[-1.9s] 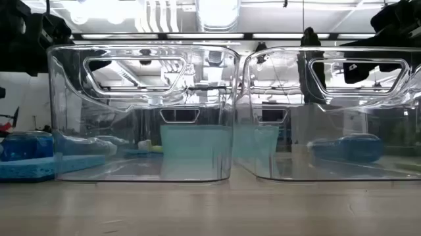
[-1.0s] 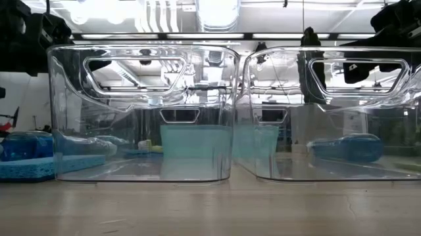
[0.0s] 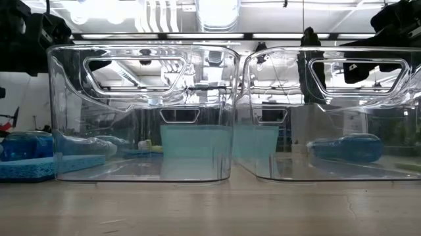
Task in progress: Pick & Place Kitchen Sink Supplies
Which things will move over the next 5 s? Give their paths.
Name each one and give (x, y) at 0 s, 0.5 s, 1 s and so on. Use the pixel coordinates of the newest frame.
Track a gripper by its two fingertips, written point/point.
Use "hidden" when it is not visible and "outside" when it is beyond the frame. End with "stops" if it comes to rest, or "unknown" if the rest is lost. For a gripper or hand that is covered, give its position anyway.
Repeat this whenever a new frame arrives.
robot's right gripper: (339, 48)/(338, 48) (334, 46)/(334, 46) (321, 53)/(321, 54) (307, 52)/(308, 66) (300, 55)/(305, 75) (310, 85)/(327, 96) (312, 118)/(331, 123) (306, 138)/(324, 140) (310, 153)/(328, 154) (312, 154)/(323, 154) (309, 148)/(320, 148)

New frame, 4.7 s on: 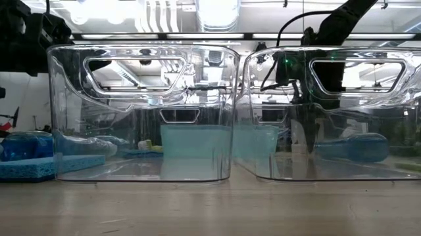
blue dish soap bottle: (352, 147) (343, 136) (334, 125) (331, 102) (318, 65) (293, 59) (266, 63) (268, 71) (275, 96) (270, 117) (261, 120)
robot's right gripper: (312, 154)/(322, 154) (306, 139)/(316, 140) (299, 112)/(308, 115) (298, 88)/(306, 92) (287, 37)/(290, 46) (251, 19)/(253, 30) (227, 15)/(228, 25) (250, 24)/(250, 35) (256, 43)/(254, 51) (249, 68)/(248, 75) (242, 68)/(241, 75)

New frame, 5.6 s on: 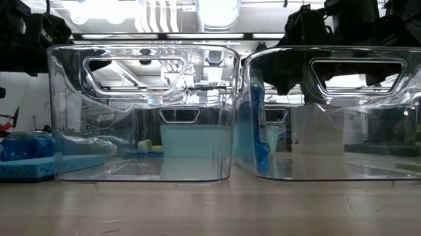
robot's right gripper: (241, 63)/(240, 71) (243, 22)/(241, 40) outside outside outside outside outside outside outside outside outside

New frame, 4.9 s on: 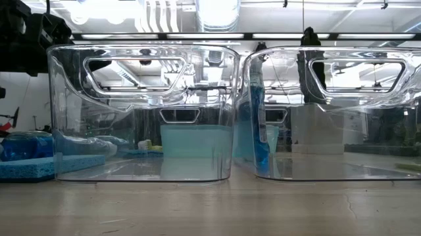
blue dish brush: hidden hidden hidden hidden hidden (155, 22) (161, 63) (167, 77) (170, 82) (175, 91) (171, 109)
robot's right gripper: outside outside outside outside outside (150, 18)/(155, 23) (149, 62)/(155, 66) (151, 74)/(158, 78) (154, 82)/(161, 86) (158, 93)/(166, 96) (155, 104)/(164, 108)

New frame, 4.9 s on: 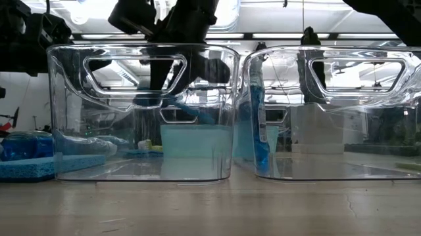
blue dish brush: (172, 104) (164, 142) (160, 157) stops
robot's right gripper: (153, 101)/(162, 105) (153, 99)/(160, 103) (138, 28)/(145, 36) outside outside outside outside outside outside outside outside

